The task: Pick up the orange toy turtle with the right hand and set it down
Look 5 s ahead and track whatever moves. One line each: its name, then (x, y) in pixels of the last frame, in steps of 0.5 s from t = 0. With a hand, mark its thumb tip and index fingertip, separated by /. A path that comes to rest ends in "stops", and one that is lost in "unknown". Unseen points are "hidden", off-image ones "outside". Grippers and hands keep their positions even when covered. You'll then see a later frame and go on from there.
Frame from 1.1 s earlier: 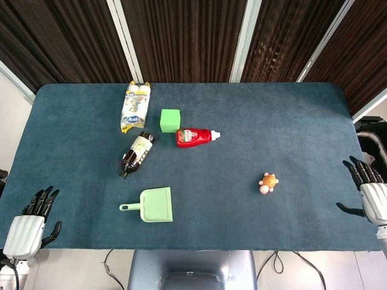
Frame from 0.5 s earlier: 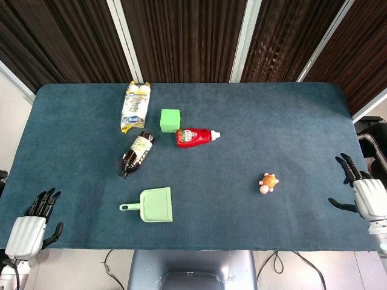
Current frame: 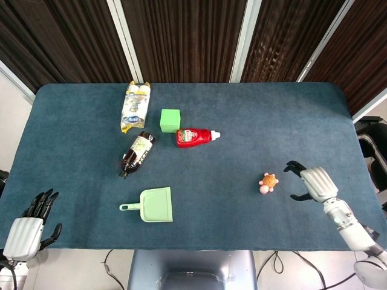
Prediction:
orange toy turtle: (268, 182) (269, 183) (270, 184) (274, 184) (277, 182) (278, 181) (278, 181) (278, 181) (276, 179) (276, 178) (272, 178)
right robot hand: (291, 196)/(284, 171) (274, 195)/(269, 175) (269, 193)/(267, 179) (270, 190)/(271, 182) (272, 188)/(274, 180) (275, 189)/(272, 167) (279, 194)/(274, 166) (283, 193)/(277, 171) (279, 184)/(275, 171) (279, 183)/(276, 171) (284, 188)/(282, 165)

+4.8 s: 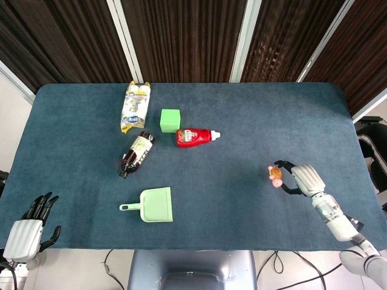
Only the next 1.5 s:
orange toy turtle: (275, 175) (267, 181) stops
right robot hand: (281, 184)/(278, 167) (287, 195)/(288, 161) (318, 202)/(316, 168) (339, 205)/(346, 163)

